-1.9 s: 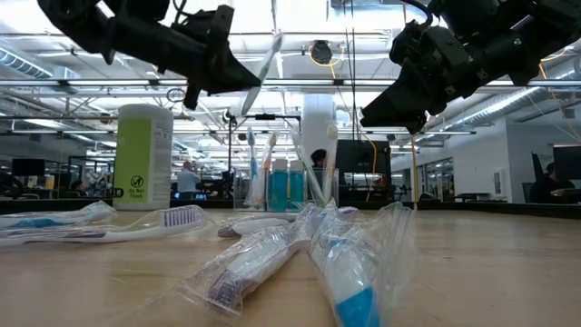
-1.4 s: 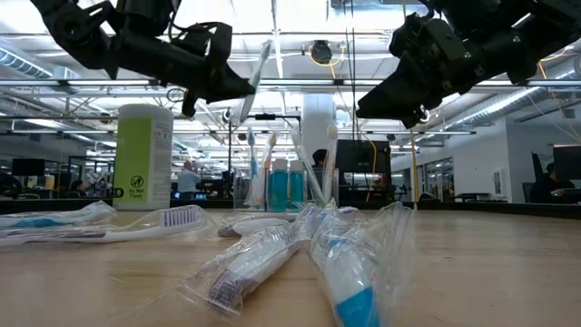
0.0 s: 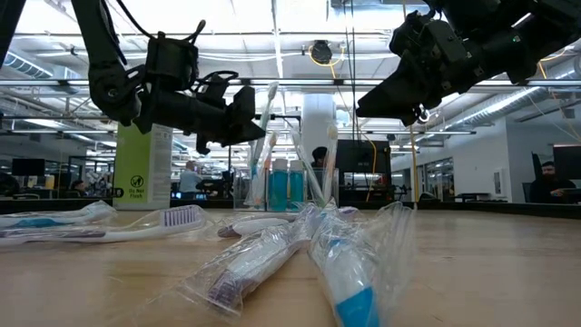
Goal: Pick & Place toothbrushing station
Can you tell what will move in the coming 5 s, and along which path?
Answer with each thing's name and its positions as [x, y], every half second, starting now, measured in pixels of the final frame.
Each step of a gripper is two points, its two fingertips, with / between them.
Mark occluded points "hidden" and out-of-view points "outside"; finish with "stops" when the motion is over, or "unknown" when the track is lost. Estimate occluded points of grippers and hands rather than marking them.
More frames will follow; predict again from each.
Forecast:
wrapped green and white toothbrush: [262, 130] [265, 146] [267, 162] stops
robot's left gripper: [264, 134]/[266, 133] [263, 144]/[266, 142] [263, 141]/[266, 139] [267, 130]/[270, 128] [273, 109]/[275, 106] [241, 105]/[242, 99] [204, 96]/[204, 86] [158, 132]/[160, 122] [117, 191]/[118, 186] [106, 208]/[106, 204] [120, 209]/[123, 199]

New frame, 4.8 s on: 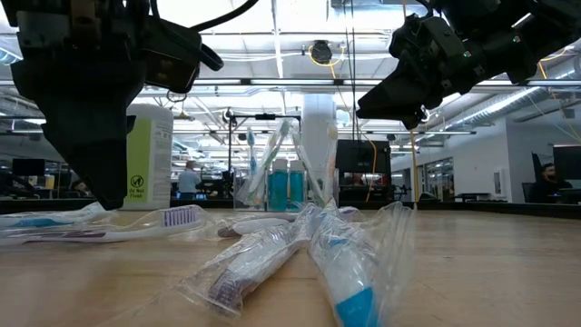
wrapped purple and white toothbrush: [95, 230] [94, 230] [94, 230] [100, 228] [135, 150] [185, 72] [248, 22] [274, 7] [316, 19] [325, 37] [330, 45]
robot's left gripper: [114, 208]/[116, 198] [106, 252]/[108, 252] [108, 254]/[111, 255] [113, 251]/[113, 251] [164, 165]/[164, 164] [248, 14]/[248, 13] outside outside outside outside outside
robot's right gripper: [360, 105]/[359, 114] [360, 106]/[359, 115] [360, 106]/[360, 115] [360, 106]/[360, 115] [361, 107]/[360, 116] [359, 104]/[358, 113] [351, 51]/[347, 64] outside/[347, 13] outside outside outside

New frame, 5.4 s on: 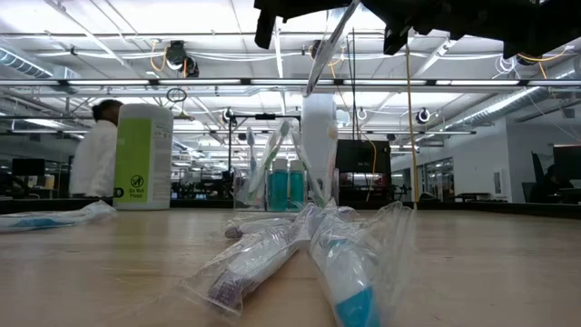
wrapped purple and white toothbrush: [330, 45] [328, 60] [326, 75] [326, 91] [331, 99] [324, 110] [325, 121] [328, 128] [330, 134] [330, 137] [331, 143]
robot's left gripper: outside [320, 23]/[326, 13] [311, 37]/[317, 29] [309, 52]/[314, 46] [307, 61]/[313, 56] stops
robot's right gripper: outside [347, 2]/[347, 3] [325, 40]/[325, 41] [329, 64]/[330, 65] [335, 74]/[336, 74] [326, 88]/[326, 88] [326, 99]/[326, 99] [327, 104]/[328, 105] [332, 112]/[332, 112] stops

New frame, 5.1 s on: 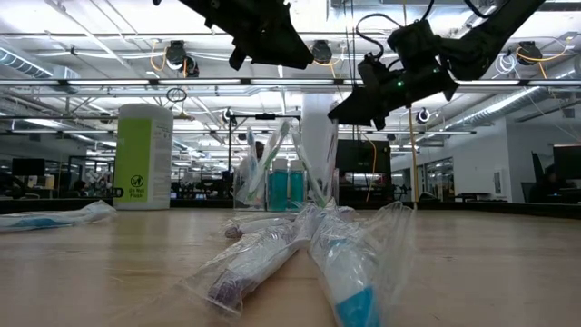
wrapped purple and white toothbrush: [331, 144] [333, 152] [333, 156] [333, 158] stops
robot's left gripper: [306, 65]/[312, 60] [305, 67]/[311, 62] [305, 67]/[311, 62] [304, 69]/[310, 64] [304, 69]/[310, 64] [304, 71]/[310, 66] [289, 107]/[295, 101] [292, 189]/[298, 183] [295, 201]/[303, 196] [295, 199]/[311, 190] [303, 207]/[317, 202]
robot's right gripper: [332, 114]/[335, 119] [324, 134]/[327, 137] [326, 138]/[326, 138] [322, 130]/[325, 134] [324, 104]/[329, 112] [334, 80]/[337, 89] [336, 87]/[336, 97] [339, 88]/[337, 97] [342, 96]/[340, 102] stops

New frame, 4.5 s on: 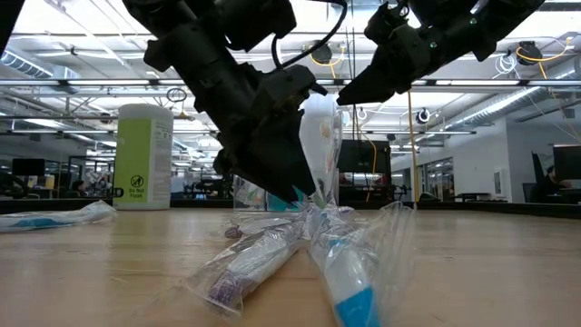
wrapped purple and white toothbrush: [289, 223] [289, 223] [289, 223] [285, 218] [275, 180] [258, 124] [249, 103] [247, 104] [245, 104] [251, 109] [257, 121]
robot's left gripper: [295, 199]/[311, 190] [303, 207]/[317, 202] [306, 225]/[319, 221] [312, 217]/[312, 217] [306, 182]/[306, 182] [284, 100]/[284, 100] [274, 84]/[274, 84] [254, 66]/[254, 66] [252, 76]/[252, 76] [261, 91]/[261, 91] [263, 106]/[263, 106]

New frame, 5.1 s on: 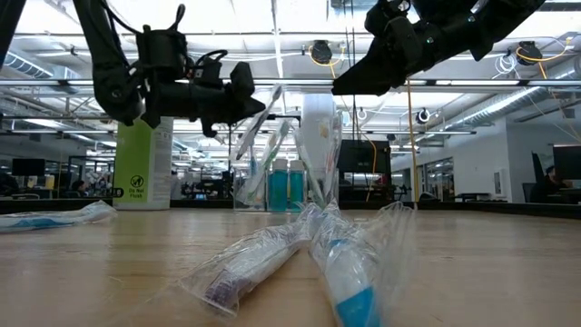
wrapped purple and white toothbrush: [258, 124] [267, 142] [267, 154] [263, 156] stops
robot's left gripper: [266, 106]/[266, 106] [274, 121]/[274, 121] [277, 133]/[277, 133] [276, 144]/[276, 144] [272, 143]/[272, 143] [260, 140]/[260, 140] [257, 145]/[258, 145] [244, 145]/[252, 142] [238, 150]/[245, 143] [234, 129]/[239, 116] [236, 123]/[241, 111]
robot's right gripper: [335, 86]/[335, 92] [336, 86]/[335, 92] [336, 87]/[335, 92] [336, 88]/[336, 94] [336, 88]/[336, 94] [336, 87]/[335, 93] [336, 86]/[335, 93] [336, 87]/[336, 94] [337, 88]/[336, 94] [346, 81]/[341, 92] [376, 121]/[360, 131]

